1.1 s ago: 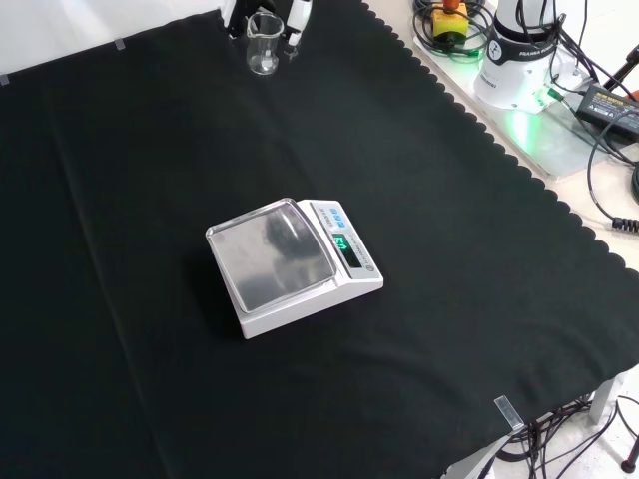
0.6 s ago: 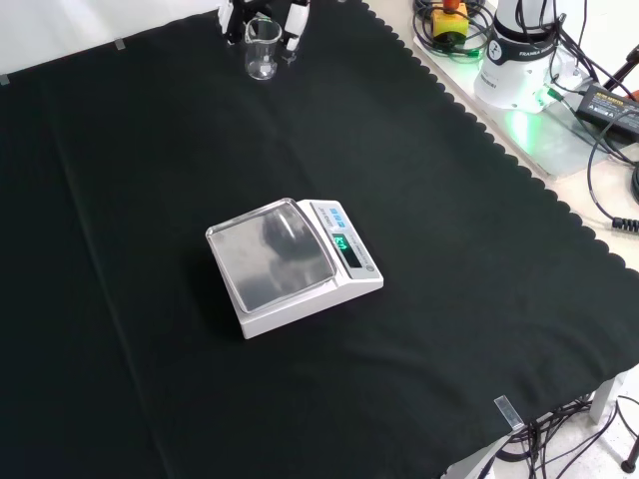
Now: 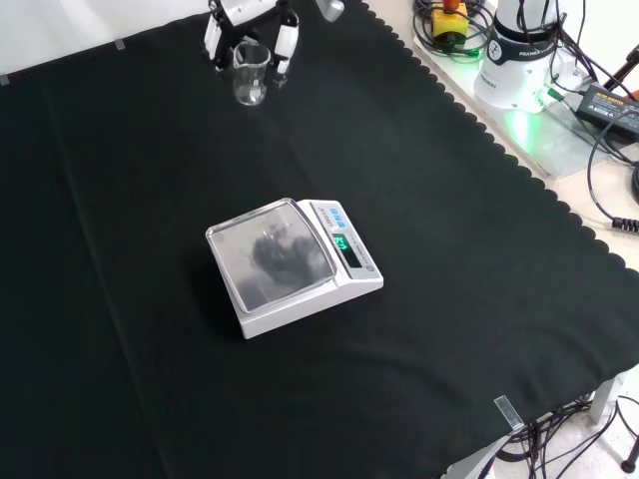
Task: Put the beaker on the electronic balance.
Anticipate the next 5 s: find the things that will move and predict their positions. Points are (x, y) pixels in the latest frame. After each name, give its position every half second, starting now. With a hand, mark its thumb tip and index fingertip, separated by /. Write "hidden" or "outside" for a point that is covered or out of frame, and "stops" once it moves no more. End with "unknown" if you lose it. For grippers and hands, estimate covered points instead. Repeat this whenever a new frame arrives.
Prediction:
clear glass beaker: (251, 75) (241, 122) (244, 166) (254, 199) (267, 224) (270, 234) (270, 239) stops
white robot hand: (279, 84)/(224, 74) (271, 128)/(214, 121) (273, 169)/(217, 167) (280, 201)/(228, 203) (290, 226)/(243, 233) (292, 237)/(247, 245) (292, 245)/(248, 252) (291, 247)/(246, 253) (294, 238)/(236, 243) (299, 218)/(230, 219) (302, 188)/(226, 182)

